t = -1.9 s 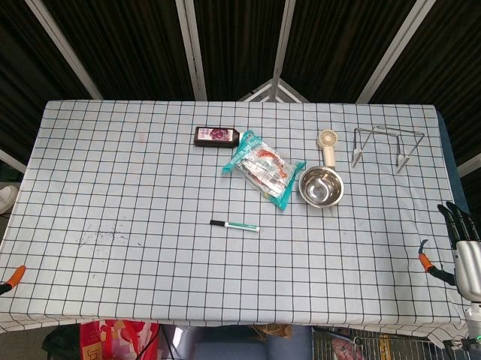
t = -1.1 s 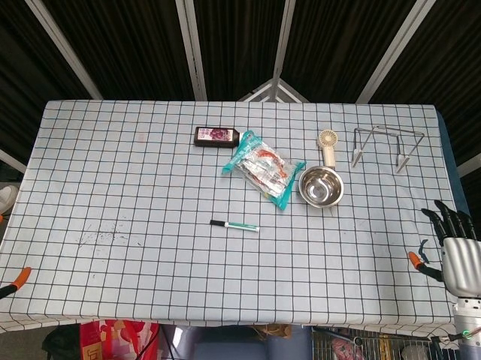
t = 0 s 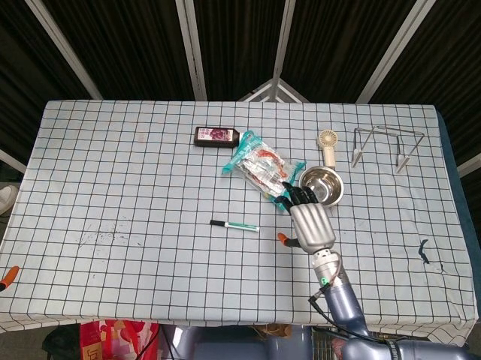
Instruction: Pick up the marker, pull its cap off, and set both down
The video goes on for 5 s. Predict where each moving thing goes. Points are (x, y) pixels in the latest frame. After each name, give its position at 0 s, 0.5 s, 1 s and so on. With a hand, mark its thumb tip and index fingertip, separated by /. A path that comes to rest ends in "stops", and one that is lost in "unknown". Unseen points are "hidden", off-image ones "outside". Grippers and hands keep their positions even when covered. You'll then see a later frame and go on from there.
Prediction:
green and white marker: (240, 227) (240, 227) (240, 227) (240, 227) (240, 227) (240, 227) (240, 227) (240, 228) (237, 226) (246, 220) (251, 233)
left robot hand: (17, 268)/(0, 217) (29, 263)/(2, 212) (30, 261)/(5, 211) (29, 261)/(4, 211) (29, 262)/(4, 211) (31, 262)/(7, 212) (33, 262)/(9, 212) (34, 262)/(10, 211) (35, 262)/(11, 211) (54, 254)/(33, 203) (99, 246)/(89, 202)
right robot hand: (280, 235)/(276, 201) (244, 231)/(240, 200) (238, 232)/(236, 209) (238, 233)/(238, 214) (241, 233)/(241, 220) (244, 232)/(245, 222) (246, 232)/(247, 223) (246, 233)/(246, 224) (243, 232)/(243, 223) (250, 227)/(252, 216) (258, 240)/(259, 227)

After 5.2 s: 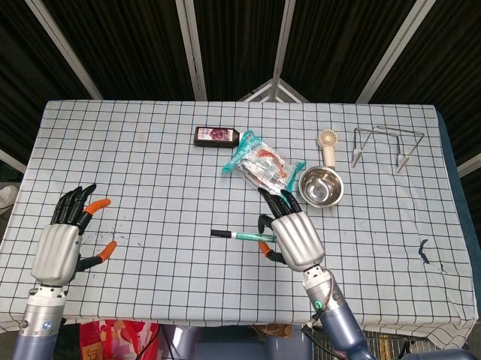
green and white marker: (253, 237) (222, 246) (206, 231) (194, 231) (193, 232) (194, 232) (195, 232) (196, 232) (196, 233) (198, 232) (214, 231)
black marker cap: (221, 233) (189, 248) (173, 228) (161, 230) (158, 229) (160, 230) (162, 230) (162, 230) (162, 230) (156, 231) (137, 234)
left robot hand: (114, 243)/(108, 202) (138, 241)/(135, 205) (140, 244)/(138, 210) (146, 242)/(144, 214) (150, 238)/(149, 217) (154, 236)/(154, 220) (158, 236)/(158, 222) (159, 236)/(159, 224) (159, 236)/(159, 225) (152, 236)/(152, 226) (133, 240)/(132, 229)
right robot hand: (261, 244)/(261, 231) (232, 252)/(230, 239) (215, 237)/(215, 224) (205, 237)/(204, 224) (202, 238)/(202, 225) (203, 238)/(203, 226) (204, 238)/(204, 226) (205, 238)/(205, 227) (205, 239)/(205, 227) (210, 239)/(210, 226) (226, 238)/(226, 226)

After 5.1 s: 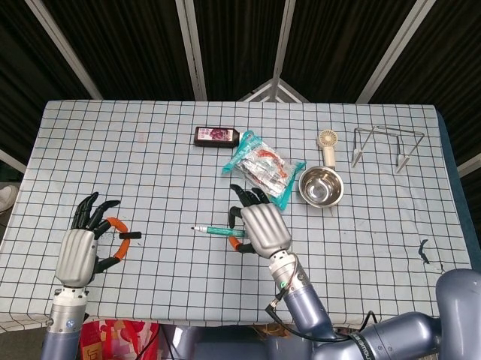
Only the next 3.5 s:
green and white marker: (219, 231) (243, 235) (253, 236) (256, 233) (260, 231) (266, 230) (271, 229) (277, 228)
black marker cap: (130, 236) (149, 236) (161, 233) stops
left robot hand: (127, 241)/(125, 230) (146, 241)/(145, 231) (158, 241)/(157, 221) (151, 243)/(146, 208) (103, 246)/(89, 204) (54, 253)/(33, 210) (28, 261)/(1, 218) (28, 261)/(1, 218)
right robot hand: (231, 238)/(232, 227) (254, 242)/(255, 230) (263, 243)/(264, 232) (266, 241)/(267, 230) (270, 238)/(271, 228) (275, 237)/(277, 227) (281, 237)/(283, 222) (287, 239)/(289, 202)

